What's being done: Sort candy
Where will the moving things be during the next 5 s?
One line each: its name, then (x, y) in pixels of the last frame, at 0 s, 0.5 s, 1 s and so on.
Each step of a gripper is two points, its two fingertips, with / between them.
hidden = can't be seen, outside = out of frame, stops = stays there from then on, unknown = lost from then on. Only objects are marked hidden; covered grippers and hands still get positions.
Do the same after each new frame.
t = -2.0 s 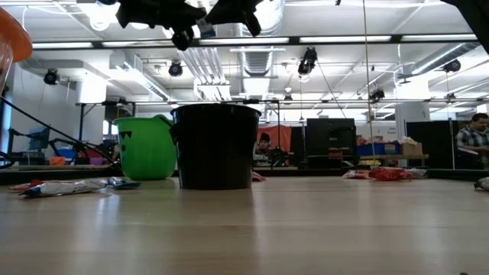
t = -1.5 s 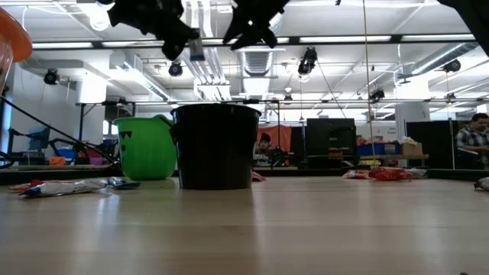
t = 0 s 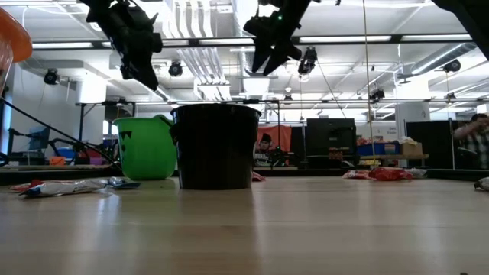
small red candy packet: (358, 175) (358, 175) (358, 175) (358, 175) (358, 175) (358, 175) (358, 175) (358, 175) (358, 175) (358, 174) (357, 163)
robot's left gripper: (156, 88)/(157, 85) (169, 78)/(169, 72) (178, 67)/(177, 60) stops
robot's right gripper: (254, 72)/(263, 75) (285, 90)/(295, 90) (315, 132)/(327, 131) (330, 152)/(344, 150) (337, 157)/(354, 154) (330, 177)/(347, 176) (341, 164)/(358, 162) (351, 170)/(368, 167) (351, 183)/(369, 183) (360, 186)/(361, 186) (357, 164)/(358, 164)

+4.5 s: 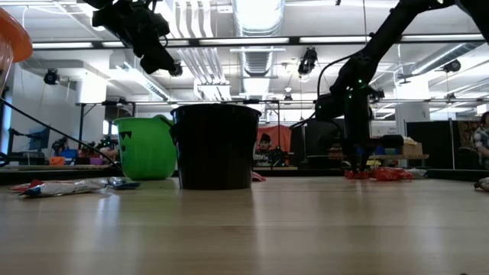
small red candy packet: (358, 174) (357, 163) (345, 121) (317, 96) (289, 73) (270, 55) (244, 44) (239, 43) (235, 41) stops
robot's left gripper: (175, 68)/(173, 62) (176, 69)/(174, 63) (181, 66)/(180, 60) (188, 49)/(186, 39) (202, 22)/(199, 12) (212, 25)/(211, 14) (229, 41)/(227, 26) (230, 43)/(228, 27) (235, 43)/(233, 27) (235, 37)/(235, 36) (235, 36)/(235, 36)
robot's right gripper: (360, 186)/(361, 186) (357, 164)/(358, 164) (345, 122)/(345, 122) (316, 102)/(316, 102) (287, 77)/(287, 77) (269, 59)/(269, 59) (244, 49)/(244, 49) (236, 46)/(236, 46) (233, 45)/(233, 45) stops

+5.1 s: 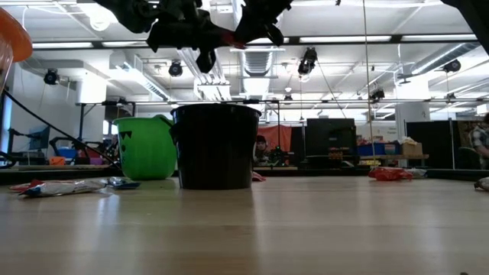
small red candy packet: (233, 40) (231, 35) (210, 20) hidden hidden hidden hidden hidden hidden hidden hidden
robot's left gripper: (234, 35)/(234, 35) (231, 29)/(231, 29) (210, 14)/(210, 14) outside outside outside outside outside outside outside outside
robot's right gripper: (233, 41)/(235, 44) (235, 29)/(243, 38) (247, 30)/(254, 36) (258, 42)/(266, 47) (262, 46)/(270, 50) (264, 48)/(273, 52) (266, 49)/(274, 54) (266, 50)/(275, 55) (266, 50)/(275, 55) (268, 51)/(277, 56) (272, 54)/(281, 58)

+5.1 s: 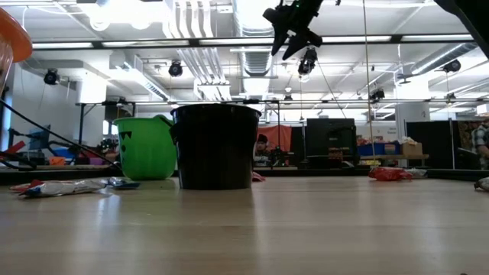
robot's left gripper: outside outside outside outside outside (147, 26)/(139, 15) (149, 29)/(142, 19) (145, 31)/(138, 24) (139, 23)/(131, 16) (141, 28)/(133, 21) (141, 29)/(133, 22)
robot's right gripper: (273, 55)/(282, 59) (275, 57)/(285, 61) (275, 57)/(285, 61) (292, 66)/(302, 68) (310, 83)/(321, 83) (329, 111)/(341, 109) (344, 129)/(357, 125) (360, 145)/(375, 140) (377, 159)/(394, 152) (373, 166)/(392, 162) (382, 177)/(401, 173)

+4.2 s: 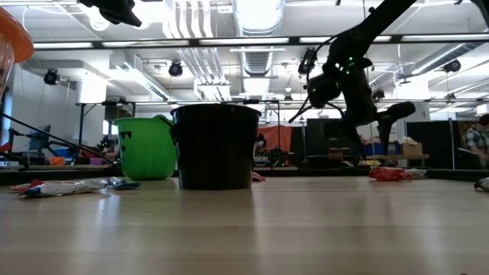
larger red candy packet: (390, 174) (391, 174) (391, 175) (389, 171) (375, 150) (343, 111) (286, 63) (214, 10) hidden hidden hidden
robot's left gripper: (140, 25)/(132, 18) (141, 29)/(133, 22) (141, 29)/(133, 22) (141, 29)/(133, 22) (141, 29)/(133, 22) (150, 20)/(144, 12) (155, 12)/(151, 4) (157, 10)/outside (154, 1)/outside outside outside
robot's right gripper: (366, 160)/(384, 156) (375, 171)/(394, 168) (381, 182)/(398, 180) (384, 180)/(384, 180) (367, 150)/(367, 151) (341, 115)/(341, 115) (286, 59)/(286, 59) (212, 2)/(212, 2) outside outside outside

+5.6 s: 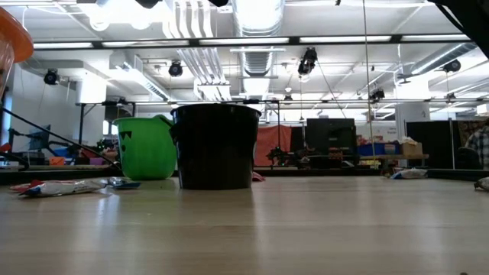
robot's right gripper: outside outside outside outside outside (244, 29)/(255, 39) (260, 47)/(270, 54) (272, 54)/(282, 60) (272, 54)/(282, 60) (274, 57)/(284, 62) (284, 64)/(295, 68)

